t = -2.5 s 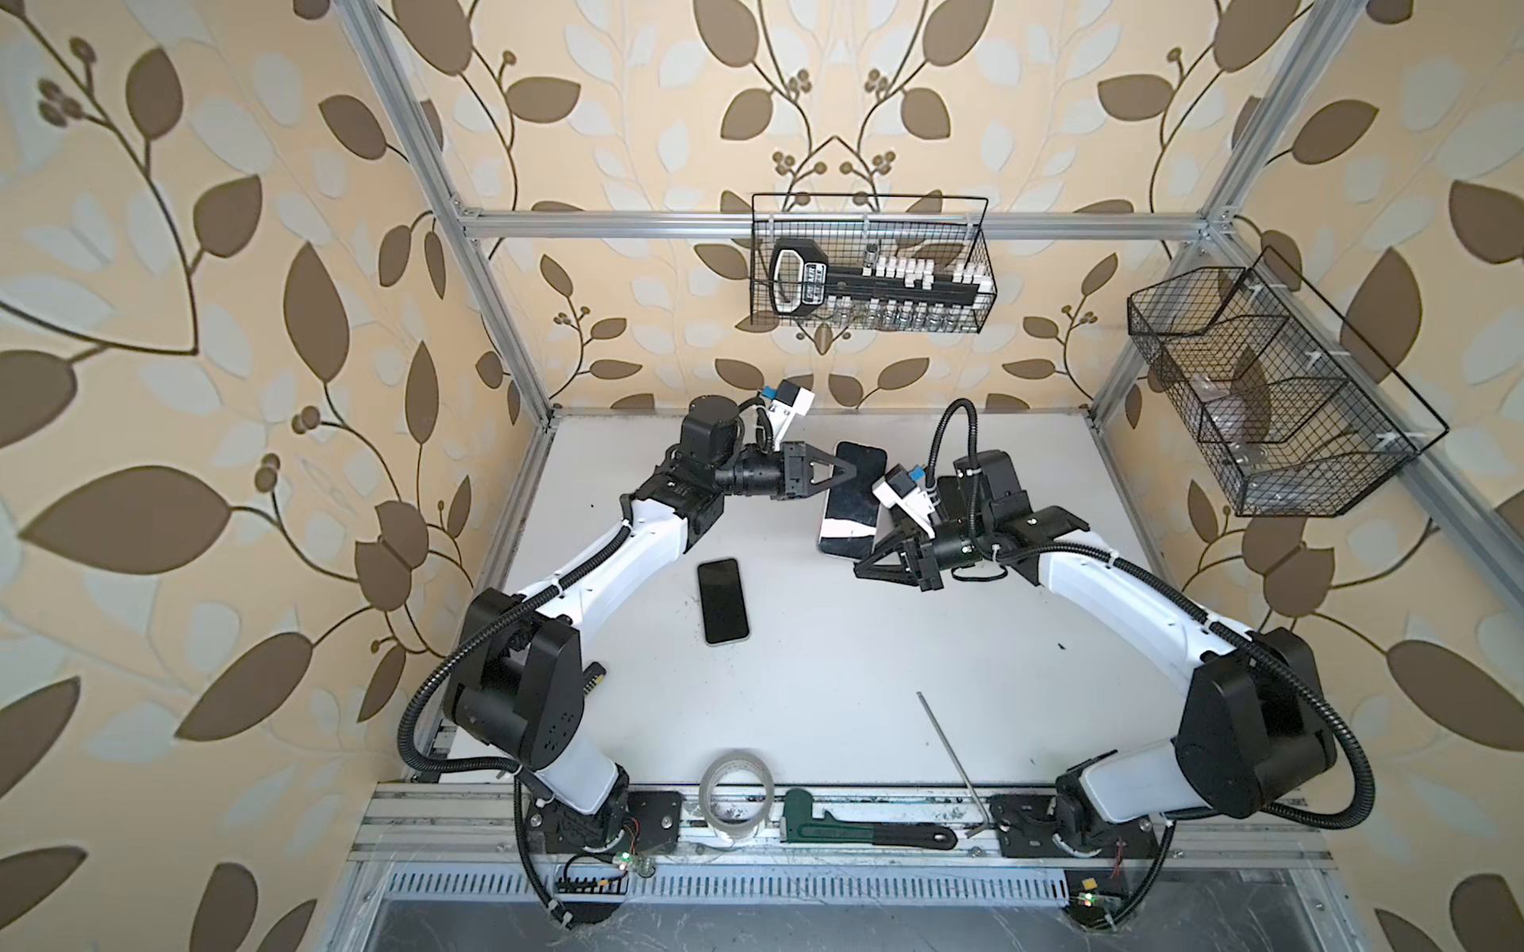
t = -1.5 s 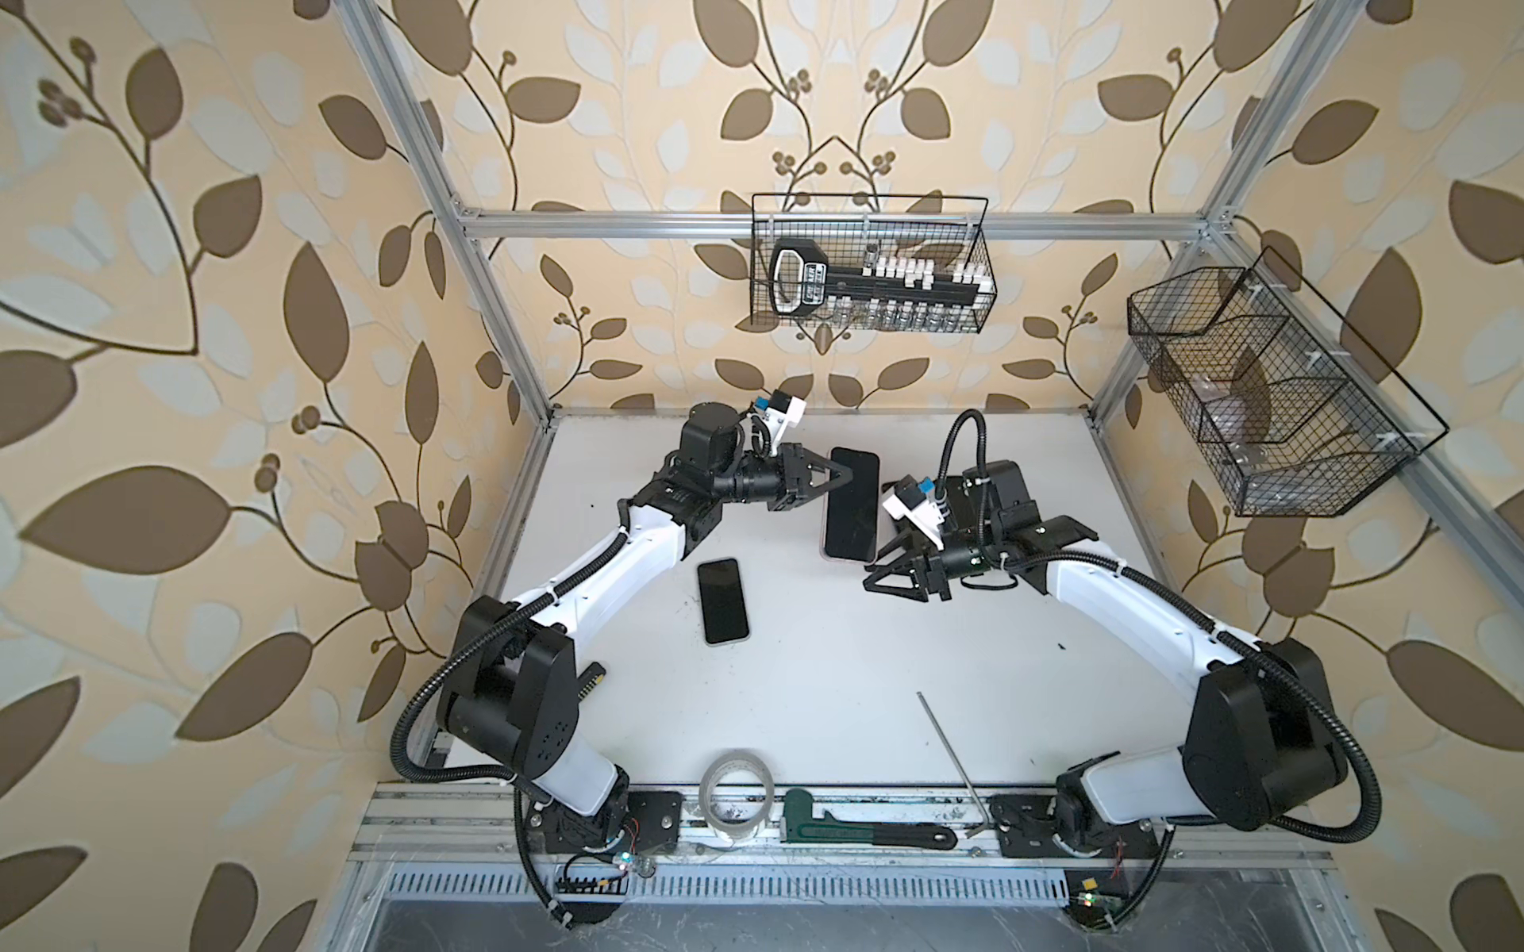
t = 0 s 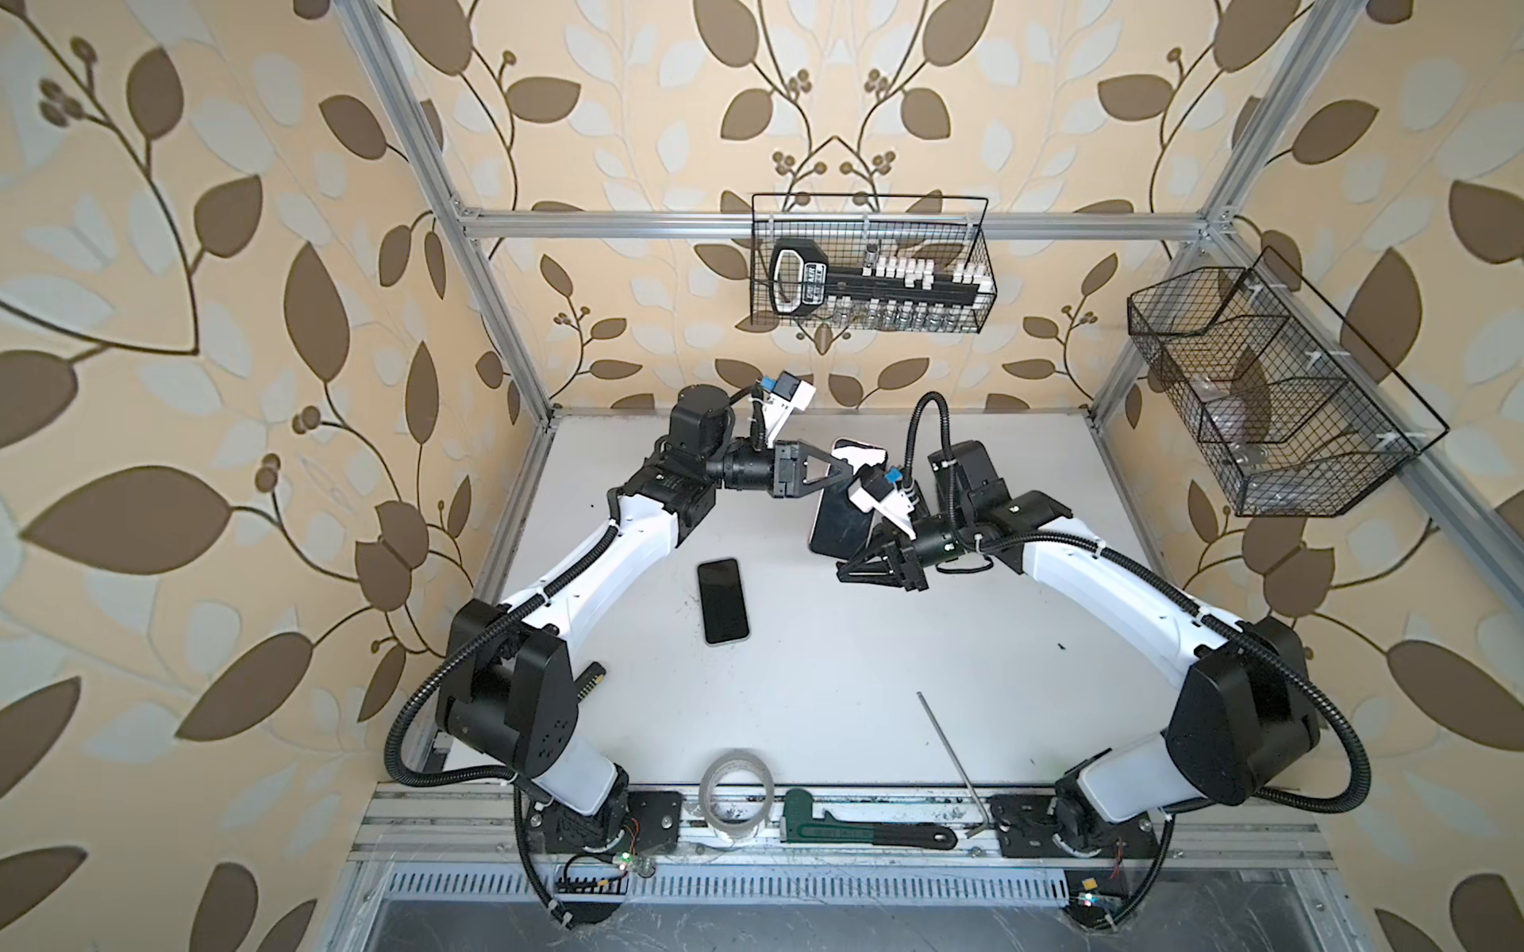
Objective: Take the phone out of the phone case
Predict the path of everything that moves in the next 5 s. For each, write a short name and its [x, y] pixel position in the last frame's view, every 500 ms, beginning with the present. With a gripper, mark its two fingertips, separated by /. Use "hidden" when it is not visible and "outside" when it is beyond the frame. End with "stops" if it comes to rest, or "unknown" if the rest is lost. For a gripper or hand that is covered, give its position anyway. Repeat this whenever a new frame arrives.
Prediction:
black smartphone: [848, 500] [851, 494] [855, 490] [853, 478] [853, 482] [852, 488] [850, 487] [851, 484] [850, 478] [837, 477] [825, 479]
pink phone case: [848, 500] [851, 495] [855, 493] [853, 478] [853, 484] [852, 488] [850, 487] [851, 484] [850, 478] [835, 478] [823, 481]
left gripper: [853, 469]/[845, 476] [857, 464]/[848, 469] [857, 459]/[850, 466] [853, 445]/[845, 455] [853, 451]/[845, 458] [853, 457]/[845, 464] [853, 456]/[845, 464] [852, 453]/[845, 460] [846, 445]/[839, 455] [828, 447]/[822, 456] [811, 452]/[807, 462]
right gripper: [843, 562]/[836, 578] [849, 556]/[841, 573] [855, 552]/[848, 569] [855, 545]/[850, 559] [855, 550]/[853, 569] [857, 552]/[855, 568] [857, 552]/[855, 566] [857, 548]/[854, 562] [856, 542]/[854, 556] [864, 541]/[862, 561] [868, 540]/[865, 560]

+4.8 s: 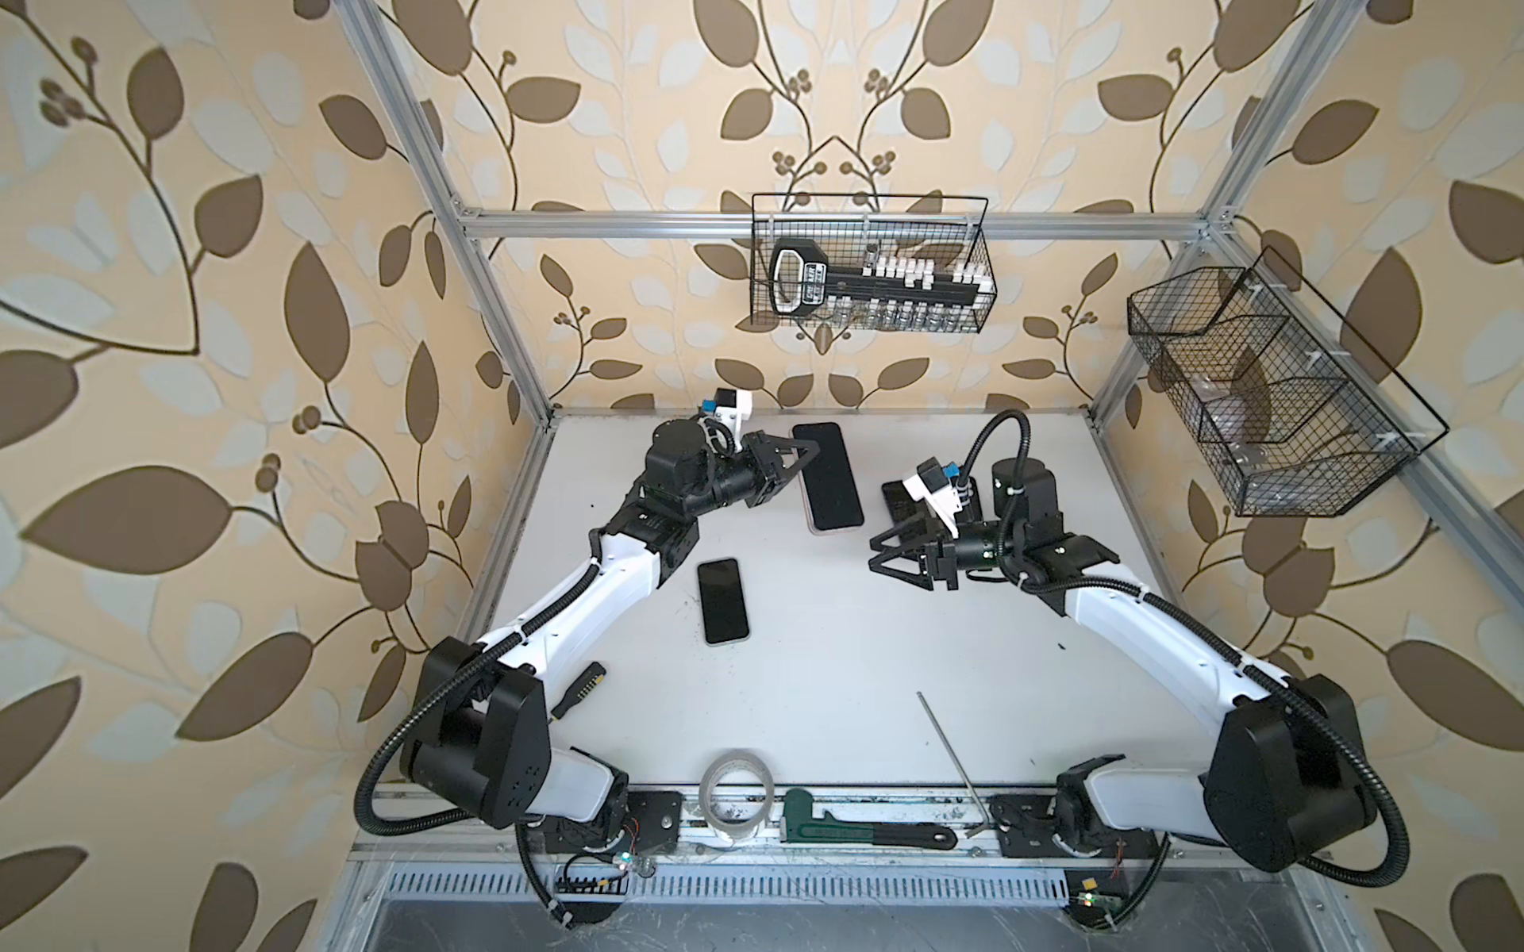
black smartphone: [829, 476] [819, 484] [822, 490] [824, 487] [826, 484] [830, 477] [847, 488] [857, 489] stops
pink phone case: [826, 478] [819, 486] [822, 492] [824, 489] [826, 486] [830, 480] [847, 490] [857, 492] stops
right gripper: [869, 540]/[867, 564] [868, 540]/[864, 555] [867, 534]/[860, 544] [868, 525]/[860, 536] [869, 517]/[860, 528] [873, 510]/[864, 522] [891, 506]/[883, 530] [899, 505]/[892, 532] [897, 508]/[890, 529] stops

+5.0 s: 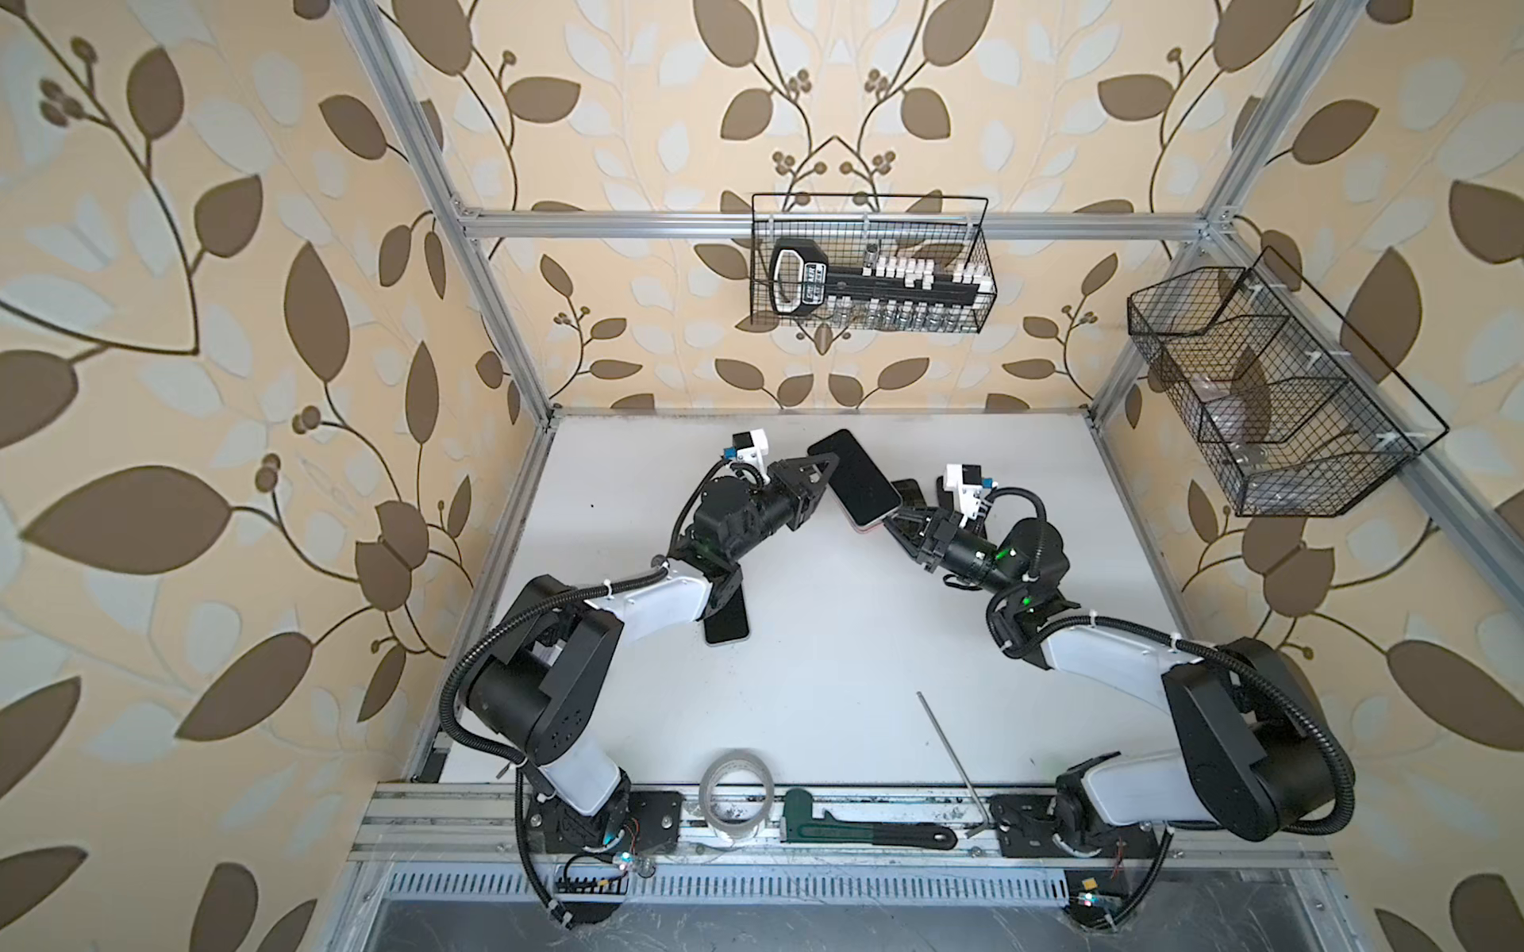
left gripper: [838, 457]/[833, 469] [826, 455]/[831, 483] [819, 452]/[831, 493] [829, 457]/[836, 503] [848, 461]/[844, 512] [859, 465]/[852, 520] stops

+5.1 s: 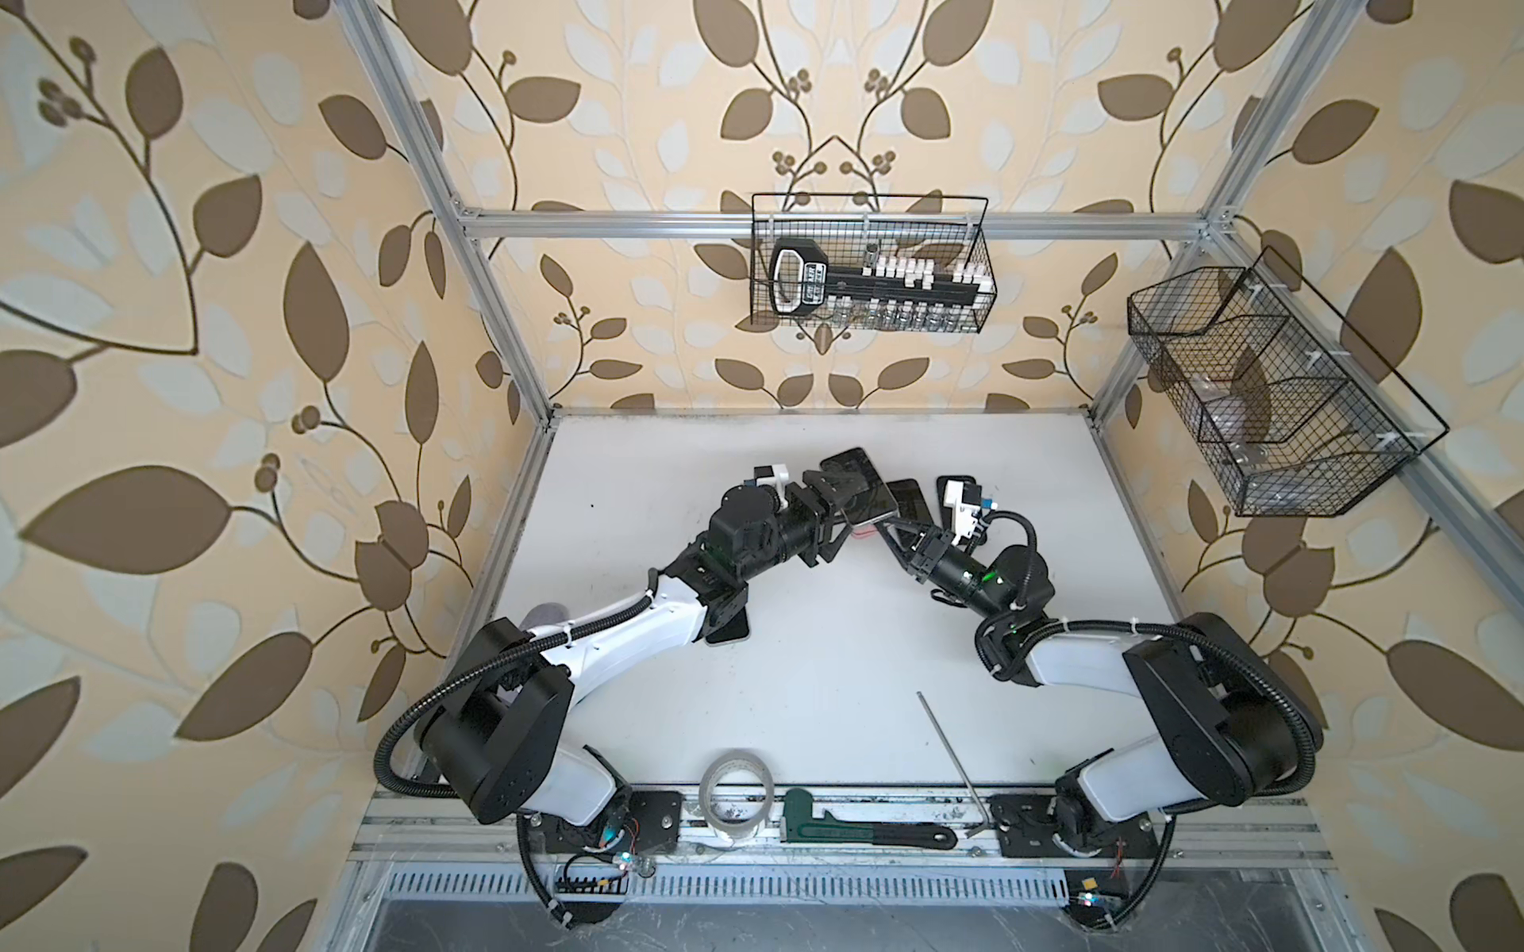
pink phone case: [857, 490] [852, 493] [850, 493] [850, 495] [850, 499] [860, 506] [888, 503] [920, 499] [964, 524] [973, 566] [973, 589]
right gripper: [883, 516]/[874, 526] [878, 519]/[868, 528] [874, 519]/[864, 526] [872, 519]/[862, 528] [872, 523]/[864, 530] [881, 533]/[874, 540] [906, 533]/[899, 541] [933, 529]/[928, 538] [976, 555]/[972, 562] [985, 595]/[980, 602] [987, 614]/[982, 622]

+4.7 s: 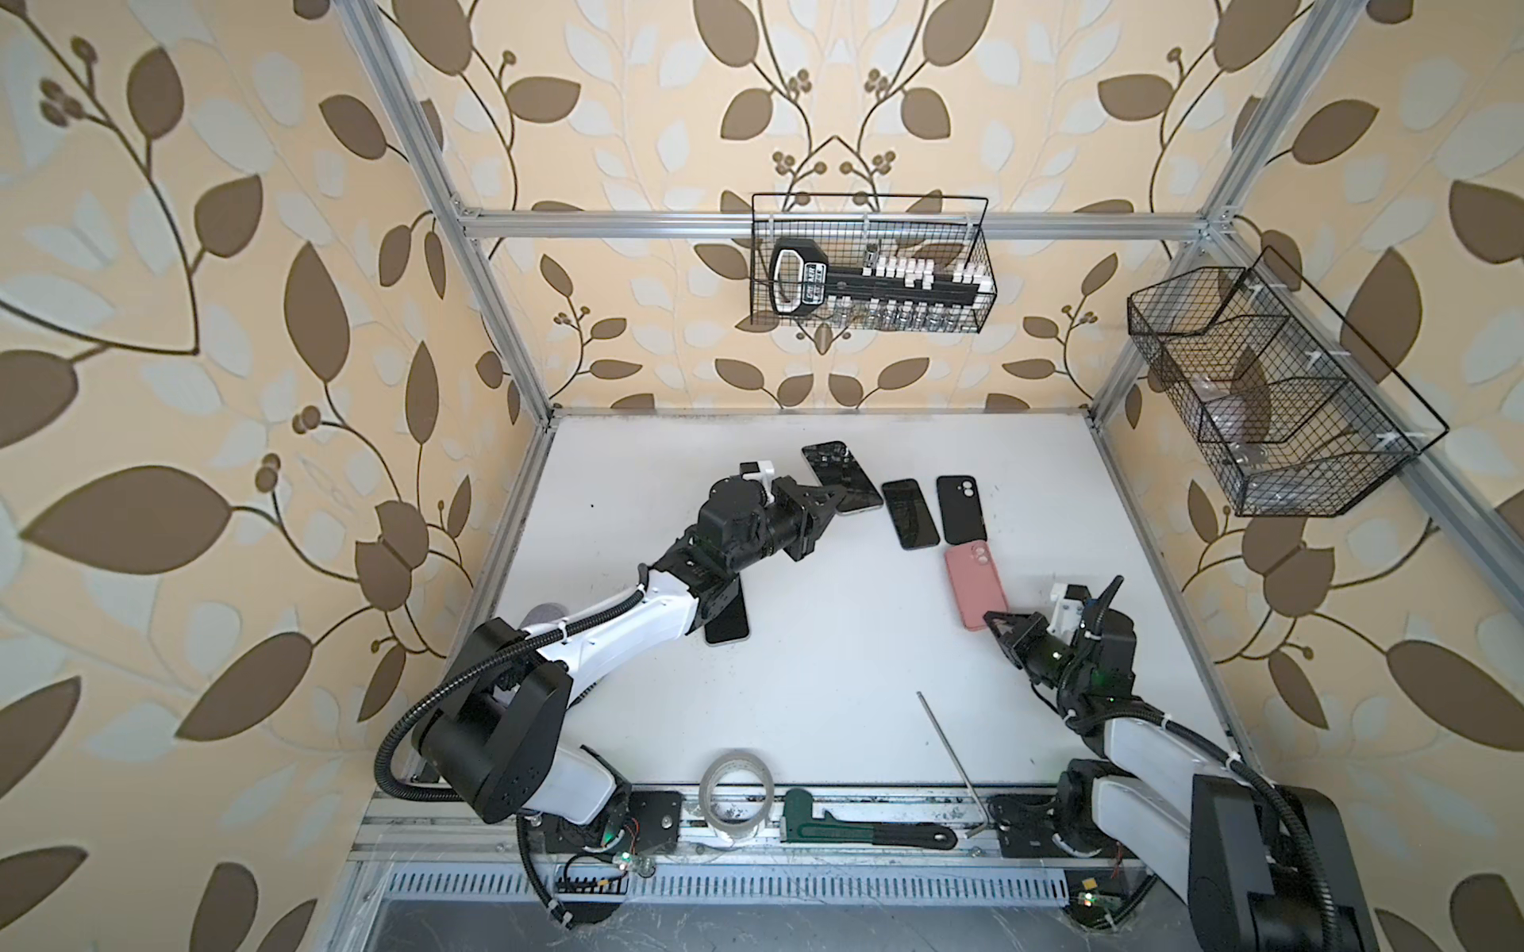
black smartphone: [841, 476] [841, 474] [845, 487] [851, 510] [878, 562] [901, 593] [915, 593] stops
left gripper: [845, 490]/[841, 500] [847, 489]/[842, 498] [851, 501]/[846, 510] [856, 522]/[851, 531] [879, 574]/[872, 583] [904, 605]/[897, 612] [920, 605]/[913, 612] [922, 606]/[912, 615] [918, 611]/[904, 624] [919, 608]/[903, 628] [923, 599]/[903, 626]

